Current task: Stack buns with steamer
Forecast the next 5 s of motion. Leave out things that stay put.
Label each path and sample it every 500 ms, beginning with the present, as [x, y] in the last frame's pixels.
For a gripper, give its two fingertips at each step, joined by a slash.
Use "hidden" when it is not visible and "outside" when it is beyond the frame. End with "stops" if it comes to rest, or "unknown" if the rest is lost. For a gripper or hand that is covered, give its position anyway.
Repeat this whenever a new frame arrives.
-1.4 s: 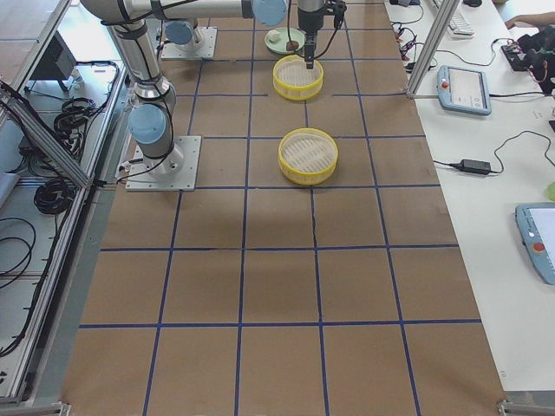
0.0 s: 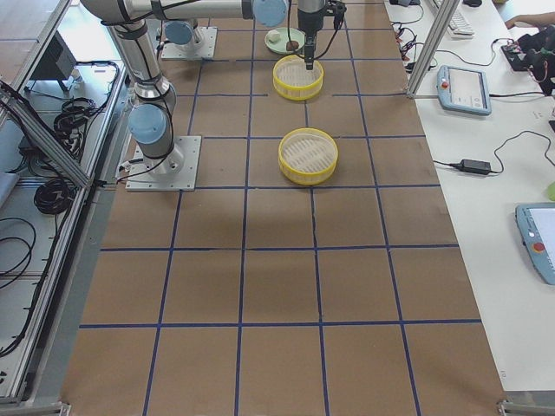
yellow steamer basket: [308, 156] [308, 156] [308, 156] [308, 156] [308, 156] [308, 156] [308, 156] [310, 153] [312, 150] [312, 129] [310, 95]
white bun: [274, 36] [274, 36] hidden hidden hidden [278, 31] [290, 21] [296, 39] [302, 56] hidden hidden
right gripper: [310, 69]/[310, 66] [308, 75]/[308, 71] [312, 98]/[312, 93] [316, 121]/[316, 116] [321, 143]/[321, 137] [322, 170]/[322, 164] [317, 185]/[317, 181] [318, 180]/[318, 176] [319, 174]/[319, 171] [318, 151]/[318, 148] [313, 112]/[313, 109]
left gripper: outside outside outside outside [279, 30]/[279, 27] [281, 31]/[281, 28] [293, 20]/[293, 17] [298, 38]/[298, 34] [303, 55]/[303, 52] outside outside

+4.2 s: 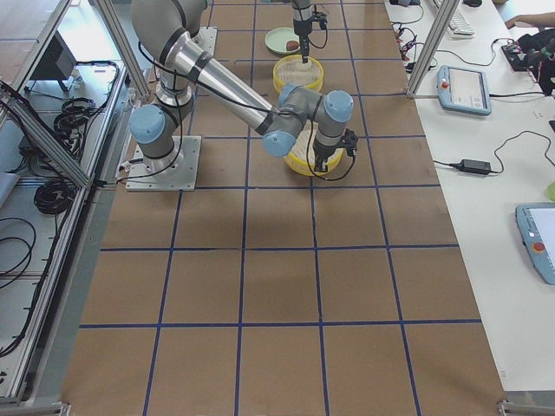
yellow steamer basket: [313, 148] [311, 113] [308, 84] [301, 68] stops
brown bun: [292, 45] hidden hidden hidden hidden hidden hidden hidden hidden hidden [310, 54]
right gripper: [320, 172]/[320, 169] [315, 133]/[315, 130] [309, 100]/[309, 98] [299, 82]/[299, 80] [296, 76]/[296, 75] [297, 78]/[297, 76] [297, 79]/[297, 77] [296, 80]/[296, 77] [296, 83]/[296, 78] [299, 79]/[299, 74] [301, 73]/[301, 68]

